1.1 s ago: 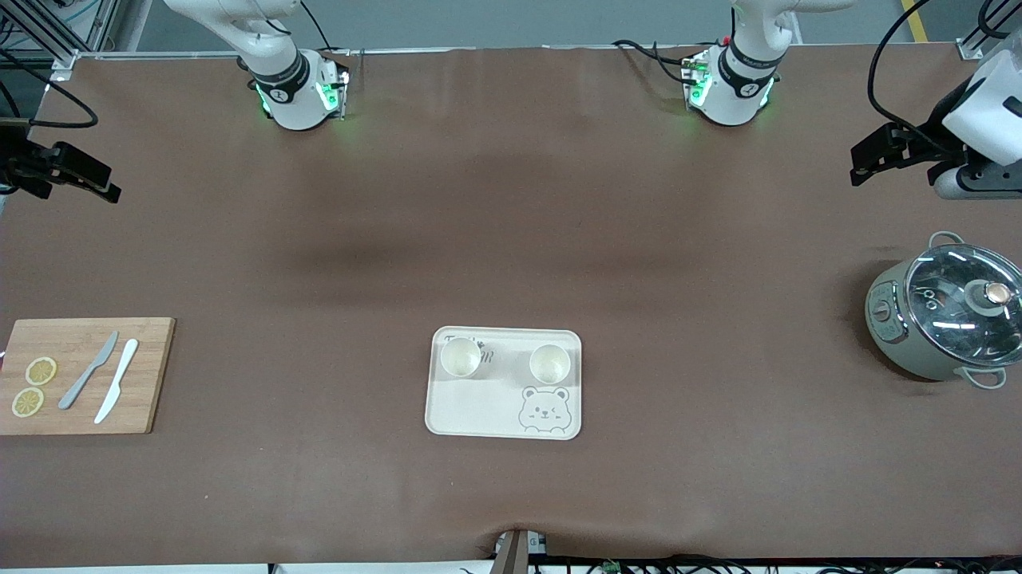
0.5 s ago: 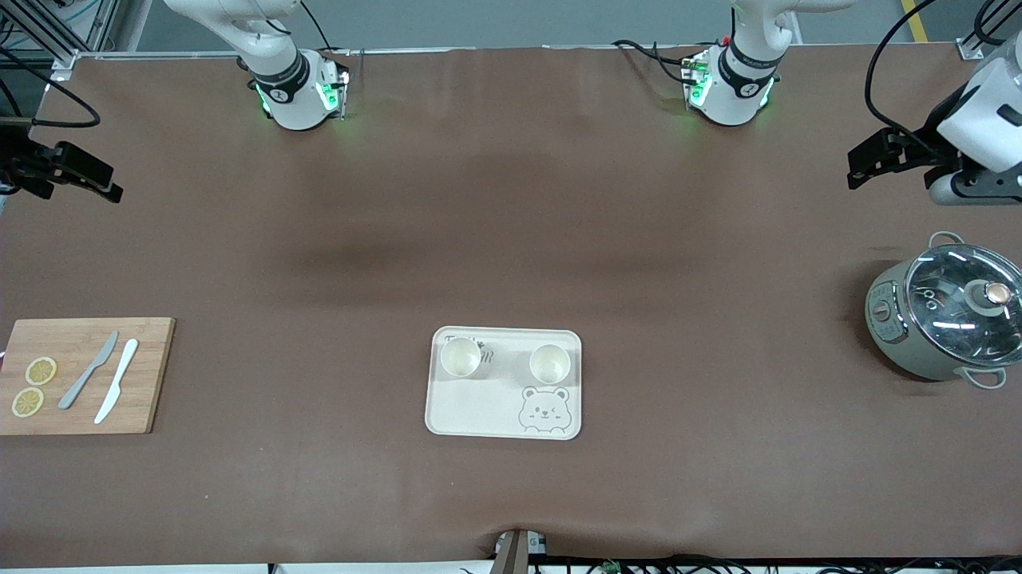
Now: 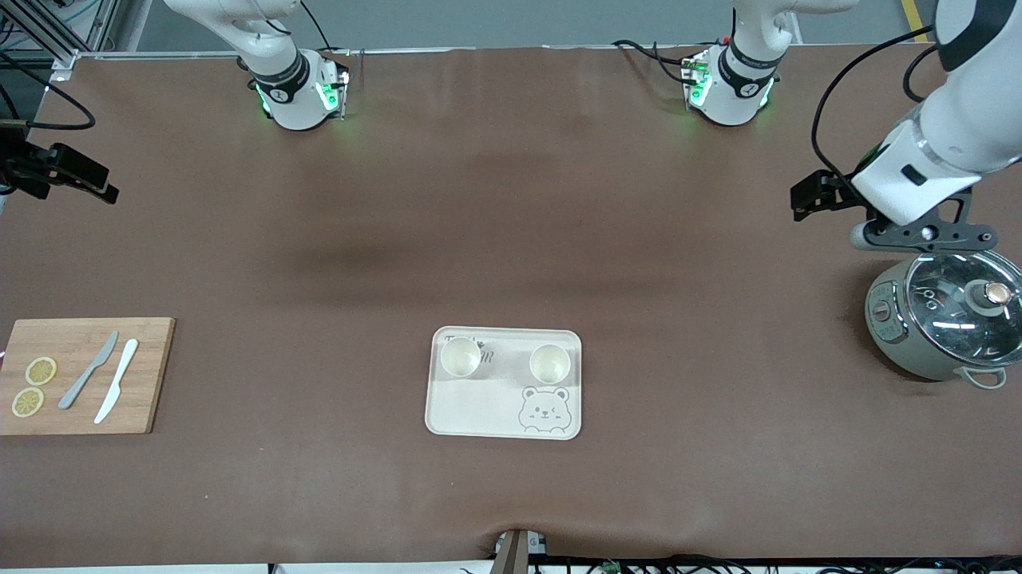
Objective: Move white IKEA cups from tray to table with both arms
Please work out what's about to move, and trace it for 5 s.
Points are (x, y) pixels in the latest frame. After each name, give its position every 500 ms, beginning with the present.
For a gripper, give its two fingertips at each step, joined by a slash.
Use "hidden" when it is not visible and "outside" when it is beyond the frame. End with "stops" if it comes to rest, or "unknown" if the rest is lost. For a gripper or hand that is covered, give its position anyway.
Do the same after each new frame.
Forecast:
white cup: (549, 364) (549, 364) (549, 364) (549, 364) (549, 364) (549, 364) (549, 364) (549, 363) (548, 360) (556, 358) (616, 345)
robot's left gripper: (797, 215)/(864, 219) (728, 238)/(791, 240) (626, 279)/(682, 277) (588, 304)/(642, 303) (543, 318)/(593, 315) (547, 334)/(589, 332) (562, 364)/(597, 360) (552, 363)/(579, 359) (557, 361)/(559, 361) (571, 355)/(573, 355) (636, 349)/(638, 349)
robot's right gripper: (51, 194)/(114, 198) (52, 194)/(115, 198) (52, 194)/(115, 198) (57, 197)/(119, 201) (81, 214)/(141, 217) (119, 245)/(175, 247) (178, 302)/(227, 302) (249, 323)/(297, 332) (336, 343)/(376, 363) (397, 345)/(428, 364) (434, 343)/(458, 356)

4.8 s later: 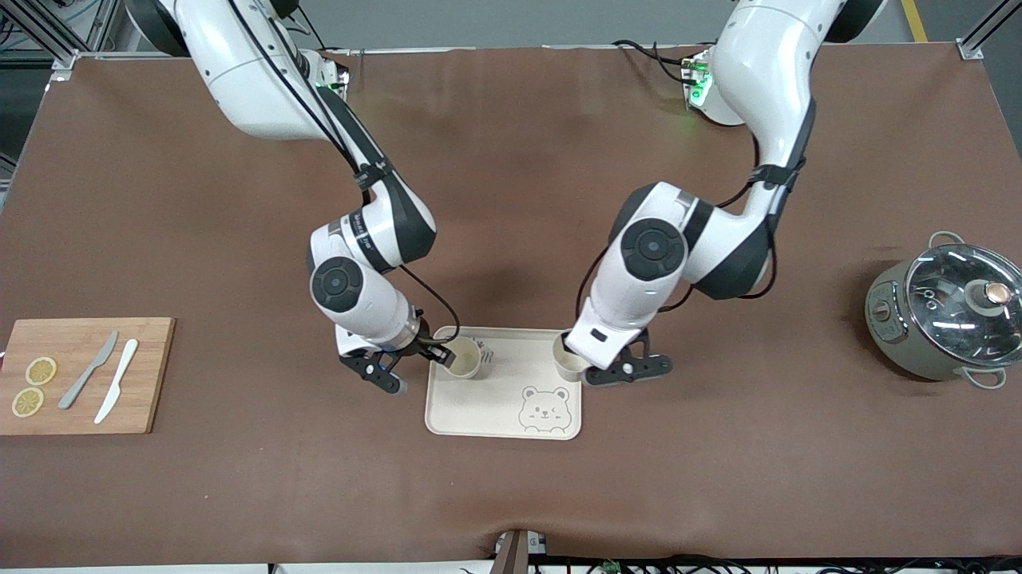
white cup: (462, 357) (462, 357) (455, 352) (346, 323) (259, 295) (240, 283) stops
white cup: (572, 356) (671, 332) (735, 318) (740, 320) stops
robot's left gripper: (592, 354)/(594, 354) (686, 333)/(688, 333) (749, 317)/(751, 317) (758, 321)/(760, 321) (753, 326)/(757, 326) (751, 337)/(788, 332) (803, 312)/(859, 303) (850, 280)/(914, 269) (867, 245)/(938, 238) (873, 215)/(945, 209) (860, 186)/(930, 182)
robot's right gripper: (423, 346)/(449, 360) (447, 345)/(457, 351) (443, 342)/(443, 343) (311, 322)/(312, 322) (231, 291)/(232, 291) (220, 281)/(221, 281) (217, 281)/(221, 281) (188, 285)/(221, 282) (99, 308)/(153, 297) (87, 250)/(145, 250) (68, 181)/(136, 179)

